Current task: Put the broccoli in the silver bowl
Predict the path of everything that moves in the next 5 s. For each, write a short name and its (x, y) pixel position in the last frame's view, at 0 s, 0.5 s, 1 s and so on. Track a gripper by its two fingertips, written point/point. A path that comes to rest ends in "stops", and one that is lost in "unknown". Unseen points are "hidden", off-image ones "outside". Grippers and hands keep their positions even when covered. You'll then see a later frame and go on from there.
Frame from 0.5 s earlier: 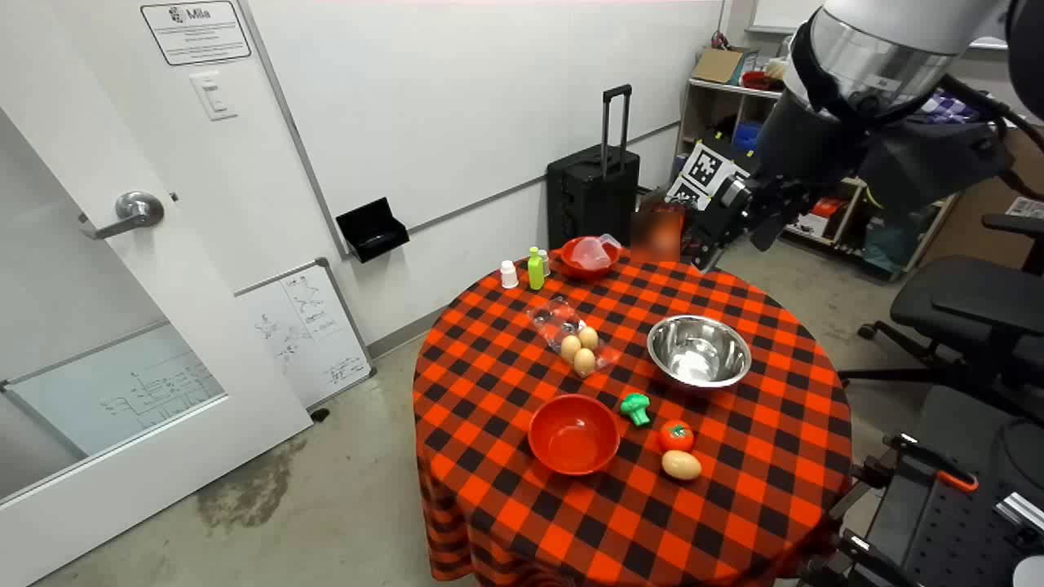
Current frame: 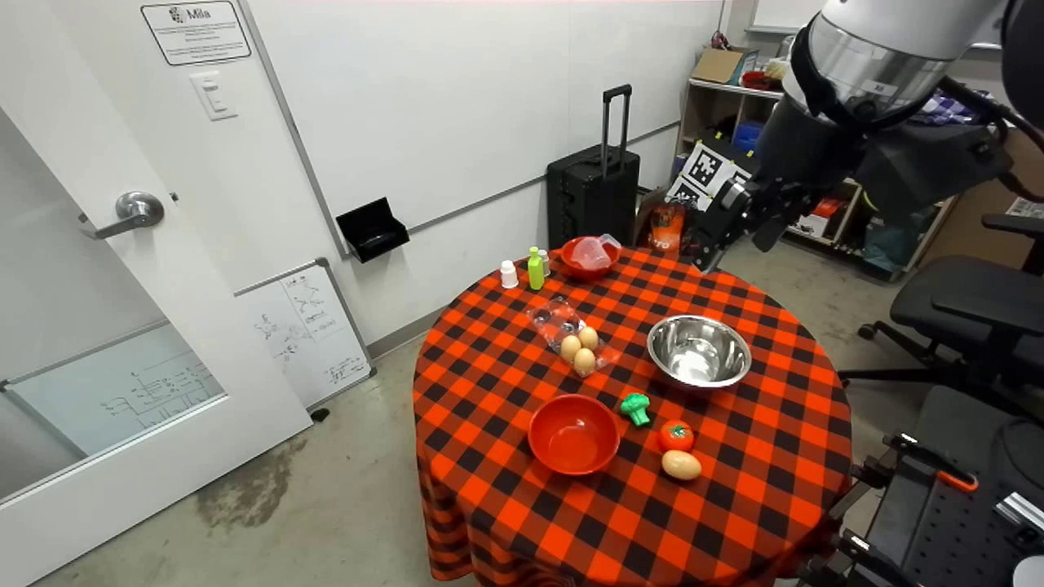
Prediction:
green toy broccoli: (636, 408) (636, 408) (636, 408) (636, 408) (636, 408) (636, 408) (637, 408) (637, 408) (642, 400) (652, 382) (663, 363)
gripper: (756, 243)/(701, 264) (738, 297)/(685, 316) (710, 359)/(663, 377) (692, 390)/(649, 408) (673, 405)/(632, 423) (665, 399)/(626, 417) (664, 396)/(626, 413) (657, 399)/(623, 414) (649, 402)/(627, 413) (647, 397)/(624, 406) (663, 368)/(638, 374)

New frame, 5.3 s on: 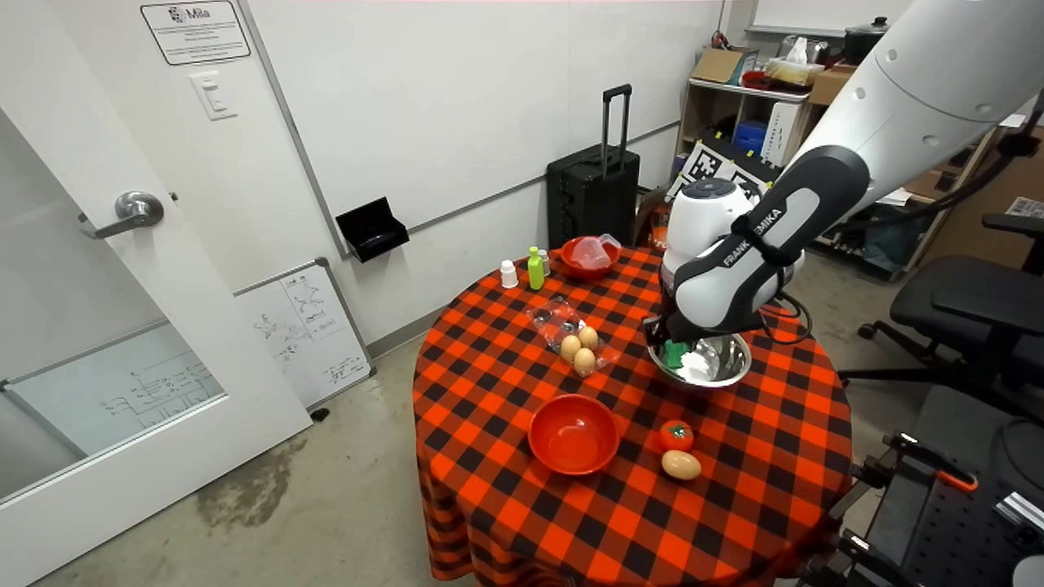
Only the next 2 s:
green toy broccoli: (674, 352) (695, 351) (712, 352) (709, 363) (707, 365)
gripper: (686, 350)/(660, 355) (719, 344)/(692, 346) (724, 356)/(697, 354) (721, 366)/(688, 360) (724, 363)/(681, 354)

